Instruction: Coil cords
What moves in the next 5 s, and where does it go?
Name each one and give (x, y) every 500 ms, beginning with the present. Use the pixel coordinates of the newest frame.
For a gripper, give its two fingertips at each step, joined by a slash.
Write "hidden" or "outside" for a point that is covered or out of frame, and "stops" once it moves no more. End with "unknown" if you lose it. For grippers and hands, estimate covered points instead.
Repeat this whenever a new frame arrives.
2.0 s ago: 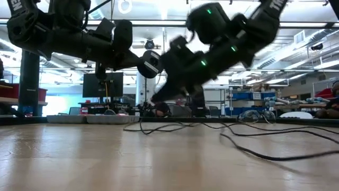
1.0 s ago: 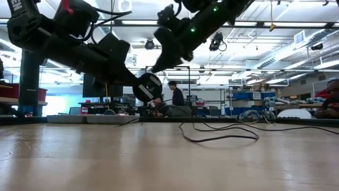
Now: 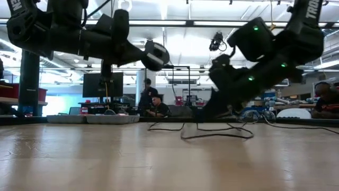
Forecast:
black round spool with white labels: (155, 56) (155, 45) (155, 36) (156, 31) (157, 26) (159, 22) (154, 16) (146, 10) (140, 14) (142, 28) (146, 32)
thin black cord: (212, 123) (203, 114) (196, 109) (194, 108) (193, 107) (193, 106) (193, 108) (194, 113) (196, 117) (193, 121) (192, 122)
robot's left gripper: (148, 55)/(148, 55) (147, 39)/(147, 39) (148, 36)/(148, 36) (148, 25)/(148, 25) (149, 27)/(149, 27) (152, 20)/(152, 20) (149, 15)/(149, 15) outside (134, 15)/(134, 15) (134, 26)/(134, 26) (140, 33)/(140, 33)
robot's right gripper: (196, 120)/(197, 121) (198, 107)/(198, 108) (192, 64)/(192, 65) (193, 72)/(195, 77) (176, 50)/(179, 53) (160, 58)/(163, 60) (166, 70)/(166, 70) (192, 104)/(192, 105) (205, 86)/(205, 86) (181, 70)/(182, 70) (155, 73)/(158, 72)

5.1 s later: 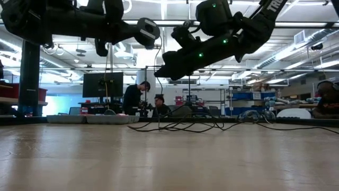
black round spool with white labels: (147, 32) (148, 27) (149, 31) (148, 54) (147, 77) (148, 81) (152, 71) (153, 67) (148, 65) (148, 64) (137, 66)
robot's left gripper: (140, 32)/(140, 32) (141, 27)/(141, 27) (142, 31)/(142, 31) (142, 60)/(142, 60) (140, 77)/(140, 77) (142, 77)/(142, 77) (146, 66)/(146, 66) (147, 63)/(147, 63) (146, 59)/(146, 59) (146, 57)/(146, 57) (136, 60)/(136, 60)
robot's right gripper: (156, 74)/(160, 73) (157, 79)/(160, 78) (152, 78)/(152, 78) (125, 83)/(125, 83) (146, 67)/(146, 67) (152, 65)/(152, 65) (147, 68)/(147, 68) (139, 78)/(139, 78) (138, 84)/(138, 84) (141, 87)/(141, 87) (151, 103)/(153, 103)

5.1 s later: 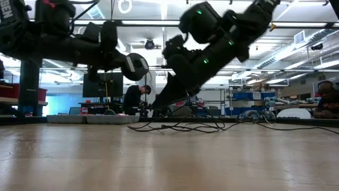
black round spool with white labels: (135, 67) (132, 65) (134, 59) (136, 47) (138, 45) (141, 48) (146, 53) (147, 55) (147, 53) stops
robot's left gripper: (133, 61)/(133, 61) (130, 59)/(130, 59) (132, 54)/(132, 54) (133, 37)/(133, 37) (133, 37)/(133, 37) (139, 44)/(139, 44) (141, 55)/(141, 55) (142, 59)/(142, 59) (140, 57)/(140, 57) (140, 55)/(140, 55) (139, 55)/(139, 55)
robot's right gripper: (154, 107)/(156, 107) (176, 94)/(177, 96) (180, 70)/(180, 73) (155, 49)/(155, 52) (147, 46)/(147, 47) (151, 55)/(151, 55) (158, 50)/(158, 50) (157, 48)/(157, 49) (178, 60)/(177, 63) (188, 88)/(189, 89) (168, 86)/(170, 86)

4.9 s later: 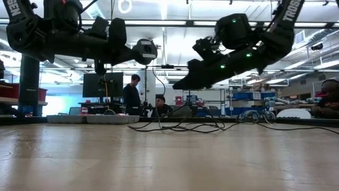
black round spool with white labels: (145, 51) (145, 51) (147, 55) (146, 74) (148, 77) (149, 70) (148, 64) (146, 59) (145, 62) (145, 70) (145, 73)
robot's left gripper: (139, 55)/(139, 55) (139, 55)/(139, 55) (141, 59)/(141, 59) (139, 76)/(139, 76) (142, 76)/(142, 76) (143, 68)/(143, 68) (138, 59)/(138, 59) (138, 58)/(138, 58) (139, 56)/(139, 56) (139, 62)/(139, 62) (137, 81)/(137, 81)
robot's right gripper: (173, 87)/(174, 87) (161, 88)/(161, 88) (138, 80)/(138, 80) (146, 65)/(146, 65) (164, 82)/(164, 82) (167, 96)/(168, 96) (181, 88)/(182, 89) (159, 89)/(162, 91) (151, 90)/(155, 92) (137, 93)/(137, 93) (134, 76)/(134, 76)

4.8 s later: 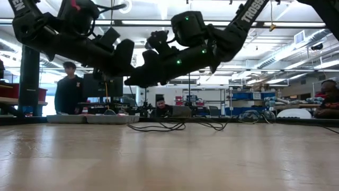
black round spool with white labels: (145, 75) (147, 71) (148, 66) (150, 59) (150, 48) (150, 47) (150, 42) (142, 28) (133, 24) (136, 33) (138, 38)
thin black cord: (188, 122) (189, 122) (191, 121) (192, 121) (191, 119) (191, 119) (191, 119) (196, 120) (201, 122) (200, 123) (198, 124)
robot's left gripper: (140, 74)/(140, 74) (137, 85)/(137, 85) (142, 71)/(142, 71) (143, 60)/(143, 60) (143, 47)/(143, 47) (143, 47)/(143, 47) (143, 45)/(143, 45) (135, 25)/(135, 25) (127, 23)/(127, 23) (130, 34)/(130, 34) (132, 36)/(132, 36)
robot's right gripper: (127, 82)/(127, 82) (149, 74)/(149, 74) (165, 90)/(165, 90) (174, 97)/(176, 98) (180, 86)/(181, 87) (177, 91)/(180, 90) (173, 92)/(175, 92) (195, 117)/(195, 117) (233, 116)/(233, 116) (222, 88)/(224, 88) (180, 71)/(182, 71)

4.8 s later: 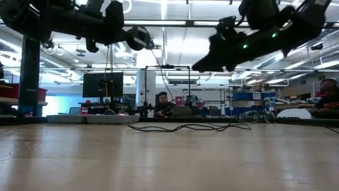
black round spool with white labels: (138, 38) (139, 38) (139, 38) (139, 38) (139, 39) (139, 39) (138, 40) (139, 40) (139, 36) (148, 45) (159, 57)
robot's left gripper: (132, 37)/(132, 37) (132, 37)/(132, 37) (132, 37)/(132, 37) (132, 37)/(132, 37) (132, 38)/(132, 38) (132, 38)/(132, 38) (132, 40)/(132, 40) (132, 39)/(132, 39) (133, 35)/(133, 35) (135, 36)/(135, 36) (146, 62)/(146, 62)
robot's right gripper: (192, 68)/(194, 69) (164, 65)/(167, 66) (156, 71)/(160, 71) (157, 72)/(160, 72) (160, 75)/(160, 75) (152, 76)/(152, 76) (162, 61)/(163, 61) (162, 73)/(167, 72) (162, 74)/(165, 74) (166, 81)/(166, 81) (180, 101)/(180, 101)

